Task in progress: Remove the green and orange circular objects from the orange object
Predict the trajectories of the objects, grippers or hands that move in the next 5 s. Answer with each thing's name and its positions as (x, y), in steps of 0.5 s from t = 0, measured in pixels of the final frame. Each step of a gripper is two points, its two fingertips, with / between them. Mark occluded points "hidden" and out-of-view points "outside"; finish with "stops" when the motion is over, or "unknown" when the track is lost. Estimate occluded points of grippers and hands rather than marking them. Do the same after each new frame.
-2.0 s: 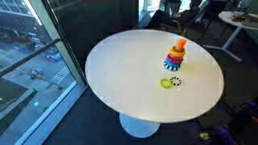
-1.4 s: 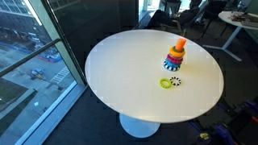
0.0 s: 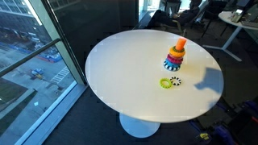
gripper: (252, 20)/(236, 23) (224, 29)/(208, 31) (210, 38)/(193, 41) (207, 43)/(190, 45) (206, 44)/(189, 47) (197, 49)/(182, 51) (191, 52)/(176, 53) (190, 53)/(175, 54) (186, 55)/(172, 55) (185, 54)/(171, 54) (187, 53)/(172, 52)

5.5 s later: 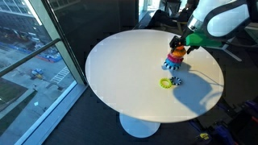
orange ring: (179, 52) (179, 52) (178, 51) (177, 50) (177, 48) (177, 45) (178, 42) (178, 39) (178, 36) (179, 33) (178, 32)
dark green ring: (180, 49) (180, 49) (179, 48) (178, 47) (178, 46) (178, 43) (179, 39) (179, 36) (180, 33) (180, 31) (179, 30)
gripper: (187, 53)/(172, 52) (187, 54)/(172, 53) (184, 53)/(172, 52) (184, 53)/(172, 52) (184, 52)/(172, 51) (184, 49)/(172, 47) (184, 45)/(173, 44) (184, 42)/(173, 41) (185, 39)/(174, 38) (185, 37)/(174, 35) (184, 36)/(173, 34)

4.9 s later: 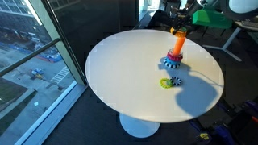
orange ring: (179, 32) (177, 34) (175, 38) (175, 42) (175, 47) (175, 51) (175, 56) (175, 60) (176, 65) (177, 69) (177, 74)
dark green ring: (180, 29) (178, 31) (177, 35) (176, 39) (176, 44) (176, 48) (176, 53) (176, 58) (177, 63) (178, 67) (179, 72)
gripper: (185, 36)/(174, 34) (183, 38)/(172, 36) (182, 41)/(171, 40) (182, 46)/(171, 45) (182, 49)/(171, 49) (182, 53)/(171, 53) (182, 57)/(171, 58) (182, 61)/(171, 63) (182, 67)/(172, 69) (183, 72)/(173, 74) (186, 73)/(172, 76)

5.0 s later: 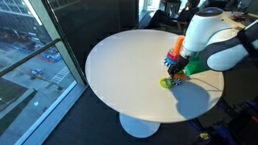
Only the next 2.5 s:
gripper: (186, 73)/(172, 76) (191, 73)/(177, 78) (195, 70)/(181, 75) (204, 63)/(189, 69) (211, 54)/(193, 58) (216, 38)/(197, 42)

